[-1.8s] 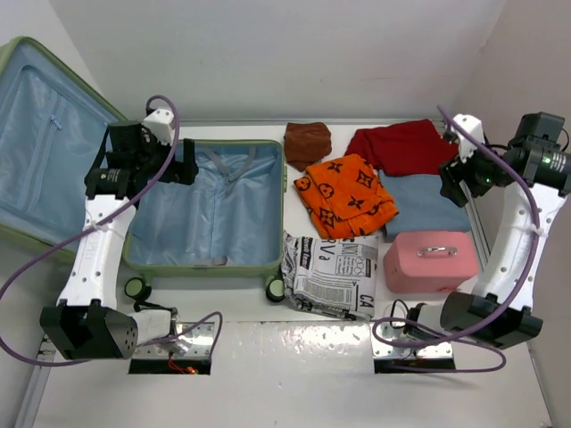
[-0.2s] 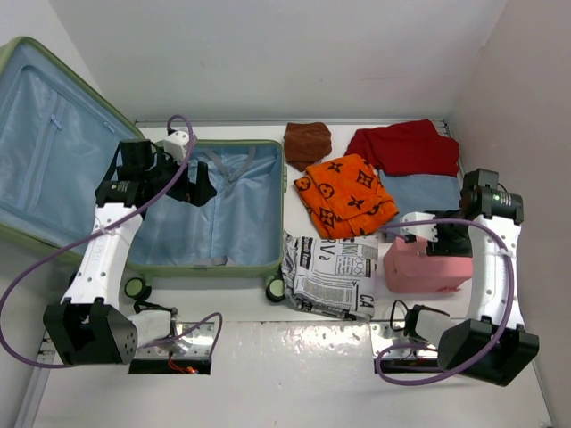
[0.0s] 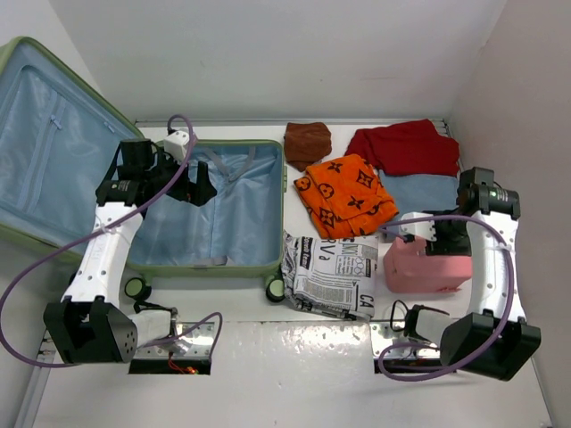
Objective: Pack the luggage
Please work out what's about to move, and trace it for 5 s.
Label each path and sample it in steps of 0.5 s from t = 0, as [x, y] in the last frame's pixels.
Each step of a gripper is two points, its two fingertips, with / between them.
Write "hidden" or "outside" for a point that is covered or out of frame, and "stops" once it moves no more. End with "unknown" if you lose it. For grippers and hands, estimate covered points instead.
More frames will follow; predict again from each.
pink vanity case: [430, 262] [430, 262] [431, 263] [403, 195] [331, 185] [246, 197] [241, 218] [242, 230] [242, 235] [243, 233] [244, 231]
robot's left gripper: [191, 180]/[216, 191] [189, 179]/[215, 190] [187, 180]/[213, 190] [179, 177]/[207, 186] [135, 182]/[165, 174] [118, 191]/[145, 177] [129, 194]/[153, 182] [131, 200]/[154, 187] [134, 203]/[156, 190] stops
robot's right gripper: [449, 252]/[446, 232] [436, 248]/[433, 238] [435, 252]/[435, 250] [431, 178]/[431, 175] [333, 168]/[334, 166] [255, 169]/[255, 166] [245, 197]/[245, 194] [237, 213]/[236, 211] [242, 220]/[242, 217] [246, 223]/[246, 215] [243, 224]/[243, 201]

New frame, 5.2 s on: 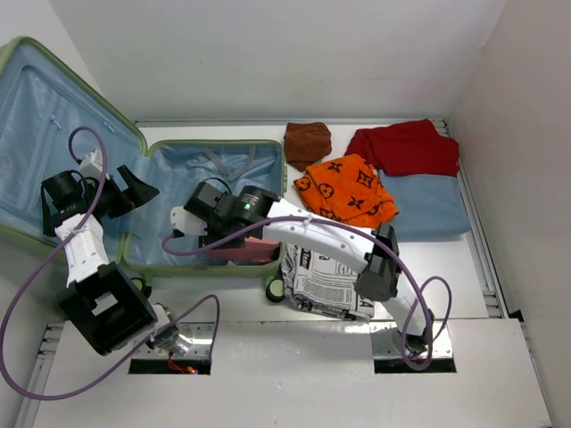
newspaper-print cloth: [329, 276] [329, 276] [329, 276] [329, 276] [329, 276] [329, 276] [326, 277] [327, 267] [338, 213] [308, 130] [251, 127]
robot's left gripper: [136, 199]/[157, 190] [173, 184]/[176, 184] [251, 194]/[251, 194] [261, 222]/[261, 222] [251, 203]/[258, 208] [226, 158]/[241, 169] [213, 153]/[230, 162] [205, 151]/[222, 158] [188, 154]/[206, 159] [168, 155]/[188, 155] [144, 154]/[163, 149]
robot's right gripper: [233, 234]/[232, 210] [252, 185]/[252, 185] [368, 182]/[379, 178] [372, 216]/[382, 218] [359, 253]/[368, 261] [359, 269]/[381, 283] [348, 270]/[366, 285] [343, 277]/[345, 279] [357, 205]/[361, 204] [319, 127]/[323, 127] [231, 110]/[233, 110]

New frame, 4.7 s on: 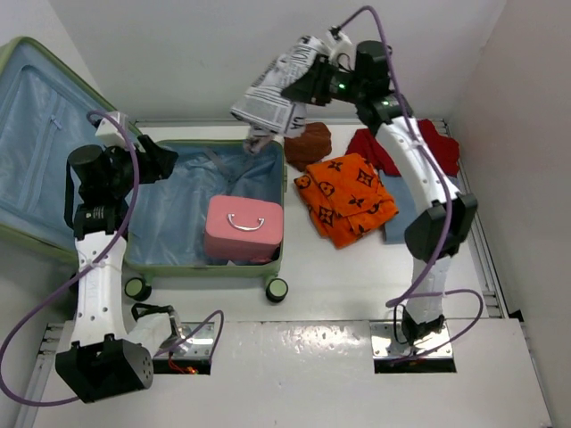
newspaper-print cloth: [277, 93] [229, 157] [233, 173] [244, 171] [243, 172] [243, 172] [242, 173] stops
robot's left gripper: [157, 154]/[176, 152] [138, 156]/[157, 151] [146, 162]/[164, 158] [154, 164]/[170, 161] [217, 154]/[224, 158] [263, 157]/[266, 160] [267, 169]/[270, 171] [262, 183]/[267, 186] [252, 170]/[259, 175] [263, 144]/[270, 148] [263, 164]/[272, 168]
robot's right gripper: [282, 94]/[285, 94] [206, 157]/[209, 157] [261, 165]/[264, 166] [250, 179]/[266, 179] [283, 132]/[302, 129] [347, 133]/[364, 136] [347, 140]/[363, 143] [348, 143]/[365, 145] [349, 142]/[367, 144] [348, 144]/[368, 146] [355, 175]/[381, 173]

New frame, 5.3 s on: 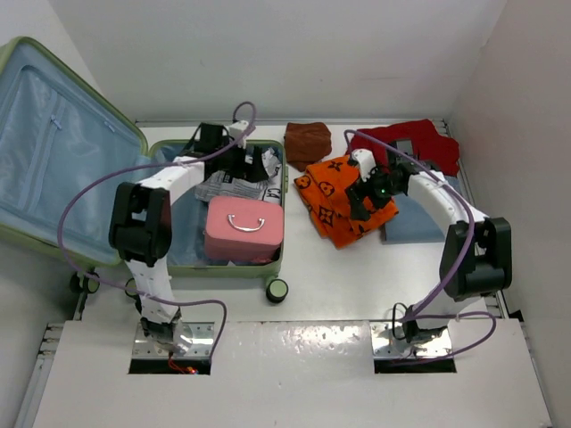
orange patterned towel: [345, 199] [345, 199] [344, 198] [317, 175] [285, 148] [249, 132] [196, 172] [191, 190] stops
robot's left gripper: [248, 168]/[268, 176] [215, 137]/[236, 141] [190, 137]/[210, 135] [175, 136]/[193, 131] [152, 146]/[171, 139] [122, 150]/[141, 140] [111, 156]/[130, 145] [133, 153]/[147, 146] [201, 180]/[210, 178] [188, 181]/[210, 180] [170, 153]/[193, 152]
robot's right gripper: [351, 217]/[369, 198] [334, 230]/[335, 202] [331, 236]/[333, 209] [331, 211]/[332, 210] [321, 138]/[323, 136] [240, 123]/[242, 121] [181, 193]/[190, 181] [188, 168]/[200, 156] [332, 118]/[359, 110] [407, 220]/[423, 194] [417, 249]/[413, 219]

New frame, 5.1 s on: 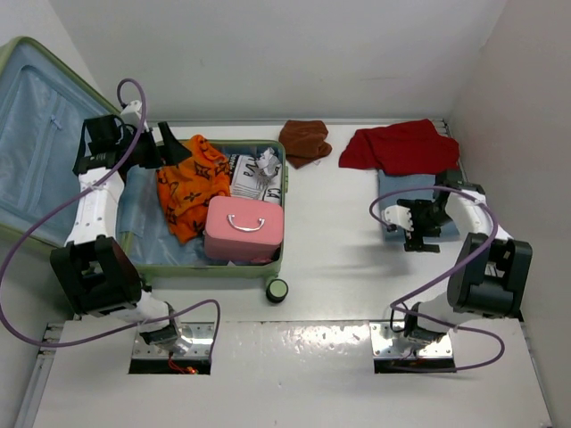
pink vanity case: [244, 229] [244, 229] [244, 229] [242, 230] [239, 231] [236, 232] [235, 232] [235, 231] [232, 232] [235, 233] [244, 239]
orange patterned towel: [193, 188] [193, 188] [193, 188] [191, 190] [190, 193] [187, 196] [183, 196] [184, 195] [184, 195] [185, 193] [190, 195]
folded blue cloth: [424, 207] [423, 206] [394, 178] [336, 172] [271, 176] [209, 182] [199, 199] [198, 206] [199, 204] [202, 204] [209, 206]
robot's left gripper: [168, 154]/[190, 152] [160, 156]/[182, 152] [149, 157]/[171, 151] [138, 161]/[159, 153] [114, 174]/[132, 162] [103, 173]/[122, 162] [122, 174]/[139, 171] [190, 191]/[197, 196] [190, 214]/[195, 215] [183, 203]/[195, 206] [206, 209]/[215, 212]
robot's right gripper: [417, 250]/[411, 221] [410, 244]/[407, 225] [389, 184]/[389, 183] [306, 113]/[306, 112] [207, 172]/[208, 172] [169, 218]/[169, 217] [186, 267]/[180, 244] [234, 168]/[242, 156] [241, 202]/[252, 191] [257, 209]/[261, 204] [273, 226]/[276, 221]

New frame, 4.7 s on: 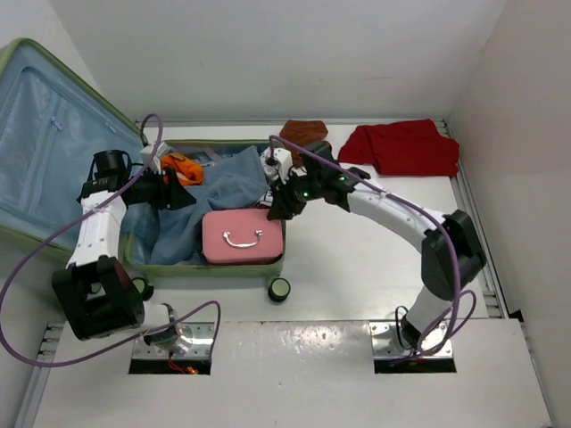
pink vanity case: [243, 236] [245, 241] [245, 242] [245, 242] [245, 242] [245, 242] [245, 242] [245, 242] [246, 244] [249, 251] [249, 250]
newspaper-print cloth: [243, 180] [248, 184] [250, 185] [250, 185] [250, 185] [250, 185] [250, 185] [250, 185] [251, 186] [253, 190] [254, 190]
folded blue cloth: [204, 204] [211, 206] [212, 207] [212, 207] [212, 207] [212, 207] [212, 207] [212, 208] [211, 212] [209, 218] [209, 217]
red cloth: [401, 148] [401, 148] [401, 148] [401, 148] [371, 149] [308, 151] [244, 153] [209, 180] [204, 186] [202, 196] [200, 197]
robot's left gripper: [186, 197]/[197, 200] [210, 215]/[218, 218] [179, 182]/[204, 186] [170, 146]/[198, 150] [168, 149]/[194, 151] [166, 154]/[192, 154] [159, 157]/[184, 154] [150, 158]/[175, 154] [151, 157]/[175, 152] [188, 165]/[202, 165] [222, 170]/[230, 171]
robot's right gripper: [268, 218]/[272, 213] [279, 226]/[282, 220] [339, 148]/[360, 142] [357, 146]/[383, 145] [372, 157]/[394, 159] [365, 158]/[366, 159] [252, 126]/[253, 126] [206, 189]/[206, 189] [201, 219]/[202, 219] [210, 218]/[216, 208] [278, 134]/[294, 128]

